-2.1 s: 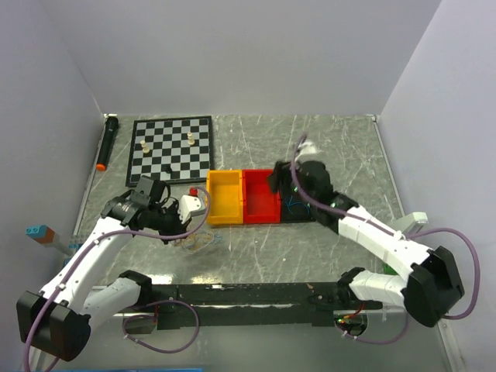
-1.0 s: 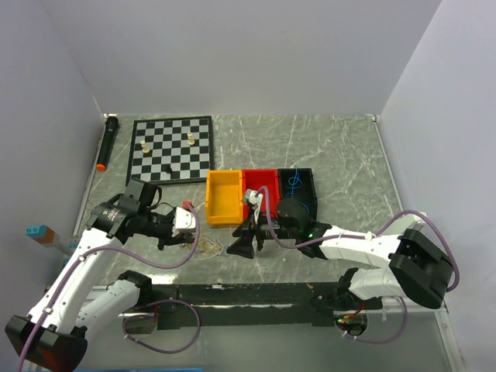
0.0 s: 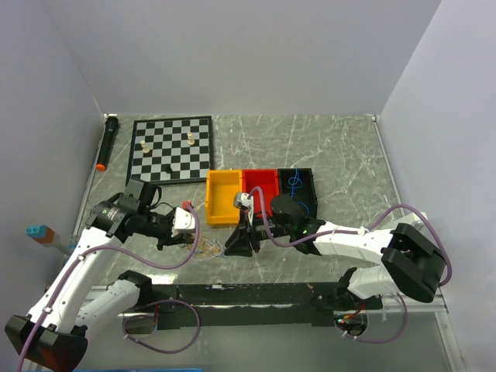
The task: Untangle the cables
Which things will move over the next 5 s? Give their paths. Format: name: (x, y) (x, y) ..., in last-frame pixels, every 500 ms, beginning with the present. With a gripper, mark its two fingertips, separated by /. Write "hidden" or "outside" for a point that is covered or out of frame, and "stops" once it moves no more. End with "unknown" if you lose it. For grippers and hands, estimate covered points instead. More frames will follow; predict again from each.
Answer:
blue cable: (215, 250) (220, 248) (243, 223) (287, 193) (353, 151) (323, 158) (312, 148) (307, 146) (305, 152) (304, 162) (304, 173)
white cable: (205, 247) (206, 243) (207, 237) (190, 250) (183, 254) (187, 237) (191, 234) stops
white cable: (202, 248) (204, 244) (202, 238) (187, 251) (182, 255) (186, 238) (190, 235) stops
yellow cable: (201, 246) (202, 243) (196, 239) (185, 252) (182, 256) (186, 240) (190, 236) stops
yellow cable: (207, 248) (208, 245) (203, 240) (191, 253) (186, 257) (191, 243) (197, 238) (200, 241) stops
robot's left gripper: (194, 241)/(194, 241) (195, 238)/(195, 238) (189, 232)/(189, 232) (171, 249)/(171, 249) (165, 245)/(165, 245) (177, 231)/(177, 231) (181, 232)/(181, 232) stops
robot's right gripper: (224, 253)/(224, 245) (225, 246)/(225, 246) (259, 223)/(259, 223) (313, 182)/(313, 182) (368, 159)/(368, 159) (346, 143)/(346, 143) (329, 132)/(329, 132) (335, 126)/(335, 126) (330, 125)/(330, 125) (342, 120)/(342, 120) (333, 136)/(333, 136)

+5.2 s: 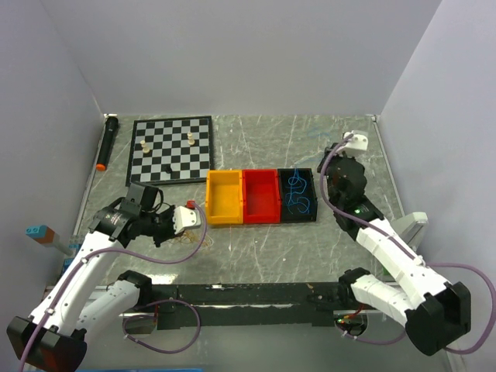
blue cable: (304, 177) (295, 188) stops
white cable: (192, 236) (192, 236) (193, 237) (199, 235) (211, 231) (210, 233) (208, 234) (208, 234) (216, 234) (225, 234) (222, 225)
white cable: (191, 237) (191, 237) (191, 237) (197, 236) (209, 232) (207, 234) (206, 234) (206, 235) (214, 236) (224, 236) (221, 229)
yellow cable: (192, 239) (192, 239) (193, 239) (197, 238) (203, 233) (205, 235) (204, 236) (204, 237) (212, 234) (222, 234) (219, 226)
yellow cable: (202, 242) (203, 242) (204, 242) (206, 241) (208, 237) (210, 238) (209, 239) (209, 240) (216, 238) (222, 238) (221, 231)
robot's left gripper: (182, 234)/(182, 234) (183, 235)/(183, 235) (184, 235)/(184, 235) (190, 231)/(190, 233) (195, 229)/(196, 230) (195, 231)/(195, 232) (194, 232)/(194, 234) (194, 232)/(194, 234) (192, 226)/(193, 240) (192, 227)/(194, 244) (202, 227)/(202, 245)
robot's right gripper: (327, 148)/(327, 148) (306, 182)/(306, 182) (304, 185)/(305, 186) (284, 178)/(298, 181) (241, 229)/(251, 220) (212, 224)/(220, 210) (202, 228)/(206, 219) (205, 227)/(205, 227) (213, 218)/(213, 218) (225, 215)/(225, 215) (219, 198)/(219, 198)

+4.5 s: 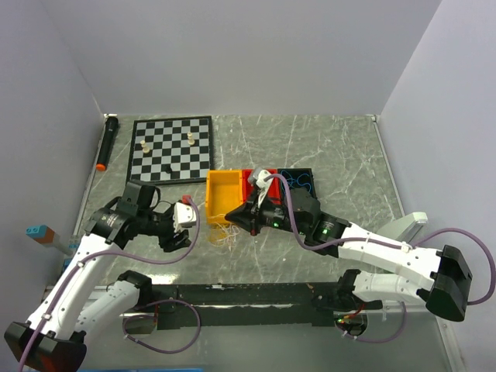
white cable: (226, 234) (222, 225) (219, 217) (216, 212) (216, 211) (230, 204) (260, 189) (299, 173) (294, 170) (257, 181) (258, 186)
white cable: (224, 236) (221, 229) (219, 222) (216, 217) (215, 217) (222, 214) (217, 216) (204, 236) (200, 248) (204, 248) (205, 250)
yellow cable: (222, 234) (219, 227) (217, 219) (215, 215) (213, 214) (217, 212) (210, 219) (195, 234) (187, 239) stops
yellow cable: (222, 239) (221, 231) (219, 224) (218, 220) (218, 221) (222, 219) (221, 224) (216, 248) (216, 261) (220, 260) (221, 260)
robot's left gripper: (192, 227)/(193, 244) (201, 228)/(202, 245) (211, 218)/(211, 237) (216, 223)/(216, 239) (220, 223)/(219, 225) (212, 221)/(212, 221) (181, 231)/(181, 231) (160, 234)/(160, 234) (173, 226)/(173, 226) (176, 235)/(176, 235) (176, 236)/(176, 236)
robot's right gripper: (225, 216)/(225, 216) (220, 199)/(220, 199) (216, 190)/(216, 190) (215, 190)/(215, 190) (217, 191)/(217, 191) (244, 183)/(244, 183) (296, 167)/(296, 167) (356, 147)/(356, 147) (309, 143)/(309, 143) (270, 149)/(270, 149) (264, 155)/(264, 155)

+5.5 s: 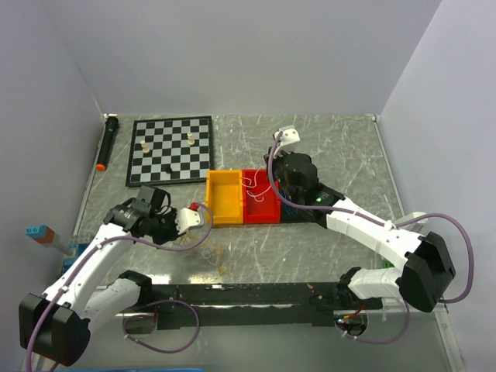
white cable: (257, 186) (257, 192) (260, 200) stops
white cable: (205, 250) (205, 250) (205, 250) (205, 249) (202, 244) (194, 225) (182, 183) (177, 182) (176, 180) (177, 176) (197, 203)
yellow cable: (188, 239) (188, 239) (189, 240) (191, 240) (195, 234) (190, 217) (181, 181) (175, 179) (175, 177) (175, 174) (195, 201)
yellow cable: (221, 260) (221, 260) (221, 260) (221, 260) (217, 257) (204, 242) (189, 200) (185, 202) (183, 200) (184, 197) (198, 220)
robot's left gripper: (176, 239)/(176, 239) (176, 239)/(176, 239) (177, 239)/(177, 239) (174, 242)/(174, 242) (181, 227)/(181, 227) (185, 214)/(185, 214) (160, 168)/(160, 168) (154, 168)/(154, 169) (154, 160)/(154, 160) (159, 158)/(159, 159) (202, 202)/(202, 202)
robot's right gripper: (266, 156)/(266, 156) (263, 177)/(263, 177) (248, 183)/(266, 177) (238, 220)/(251, 210) (228, 229)/(239, 218) (227, 225)/(237, 215) (223, 211)/(234, 202) (226, 206)/(236, 197) (227, 210)/(238, 201) (230, 210)/(240, 200) (245, 204)/(257, 193)

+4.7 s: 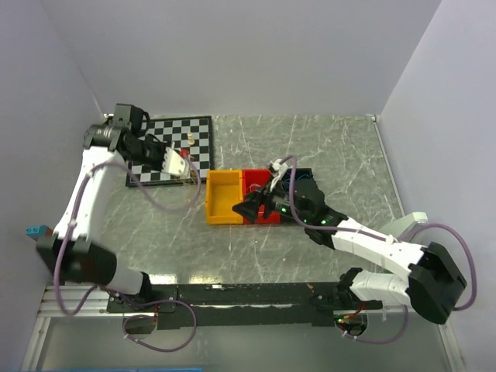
white cable: (186, 184) (205, 218) (219, 243) (221, 240) (224, 237) (226, 233) (229, 228) (242, 219) (253, 213) (284, 196) (311, 173)
yellow cable: (184, 181) (202, 215) (216, 241) (219, 236) (222, 233) (224, 229) (224, 223) (210, 231) (203, 248) (201, 257) (201, 260)
yellow cable: (188, 202) (205, 234) (218, 259) (218, 256) (220, 256) (222, 253) (228, 251) (240, 244) (239, 258) (232, 276) (229, 287)
robot's left gripper: (177, 162)/(177, 163) (209, 216)/(209, 216) (217, 229)/(217, 229) (219, 225)/(219, 225) (222, 217)/(222, 218) (224, 215)/(224, 215) (223, 209)/(223, 210) (206, 218)/(206, 219) (189, 245)/(188, 246) (184, 252)/(183, 253) (183, 253)/(181, 255)
robot's right gripper: (233, 207)/(244, 196) (252, 208)/(264, 197) (254, 222)/(266, 212) (239, 240)/(248, 232) (228, 242)/(236, 235) (224, 239)/(232, 234) (227, 236)/(227, 236) (258, 204)/(258, 204) (283, 183)/(283, 183) (314, 163)/(314, 163) (322, 138)/(322, 138)

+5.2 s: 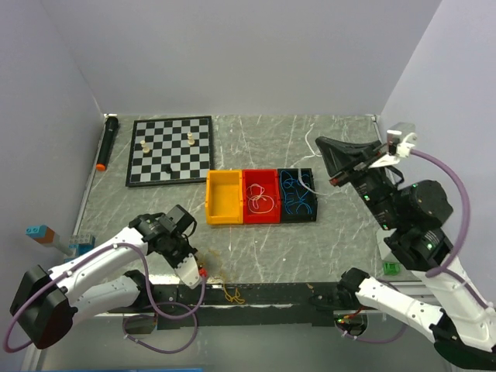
white cable: (310, 165) (256, 174) (257, 165) (260, 172) (254, 178) (256, 189) (254, 198) (256, 198) (258, 193) stops
robot's left gripper: (185, 253)/(184, 253) (192, 247)/(191, 249) (203, 226)/(189, 252) (204, 198)/(205, 226) (195, 183)/(205, 210) (190, 171)/(205, 197) (192, 189)/(204, 215) (193, 211)/(201, 238) (198, 226)/(202, 249) (198, 233)/(201, 247) (196, 232)/(199, 239)
robot's right gripper: (313, 135)/(313, 135) (276, 120)/(276, 120) (274, 118)/(274, 118) (270, 122)/(270, 122) (269, 132)/(269, 132) (268, 148)/(268, 148) (256, 178)/(256, 178) (250, 173)/(268, 170) (245, 255)/(255, 241) (241, 284)/(247, 269) (231, 304)/(237, 291)

